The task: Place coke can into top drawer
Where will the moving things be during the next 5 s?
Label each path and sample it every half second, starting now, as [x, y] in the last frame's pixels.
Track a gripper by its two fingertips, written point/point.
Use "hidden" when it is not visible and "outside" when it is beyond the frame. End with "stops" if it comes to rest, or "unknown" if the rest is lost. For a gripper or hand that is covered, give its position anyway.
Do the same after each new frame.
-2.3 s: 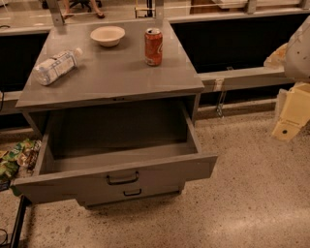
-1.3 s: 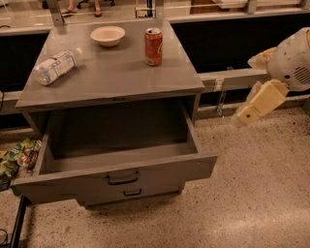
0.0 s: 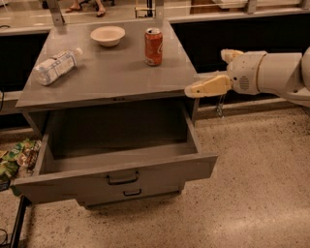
red coke can: [154, 47] [154, 47] [154, 47] [154, 47] [154, 47] [154, 47] [156, 45] [163, 42] [172, 37] [170, 59] [157, 80]
robot gripper with yellow fingers: [186, 92]/[222, 53] [171, 83]/[211, 54] [156, 72]/[198, 49] [143, 62]/[185, 43] [139, 59]/[174, 38] [139, 51]/[169, 29] [146, 43]/[165, 23] [154, 39]/[168, 23] [164, 34]/[178, 27] [162, 56]/[176, 47] [148, 79]/[162, 68]

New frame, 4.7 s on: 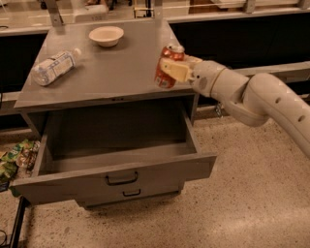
red coke can: [170, 66] [150, 87] [139, 102] [131, 115] [123, 128] [116, 141] [112, 142] [111, 146] [110, 144] [111, 147] [113, 147]
robot gripper with yellow fingers: [161, 63]/[175, 54] [142, 87]/[156, 75] [131, 104]/[144, 90] [124, 117]/[135, 103] [118, 130]/[127, 116] [111, 144]/[117, 128] [107, 147]/[111, 128] [105, 152]/[109, 133] [105, 149]/[108, 131] [102, 154]/[108, 131] [111, 145]/[119, 121]

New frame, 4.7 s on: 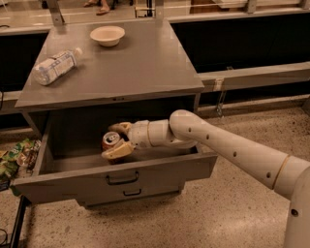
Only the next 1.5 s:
robot gripper with yellow fingers: [102, 155]/[109, 128] [115, 139]/[125, 117] [131, 120]/[137, 107] [143, 107]/[144, 101]

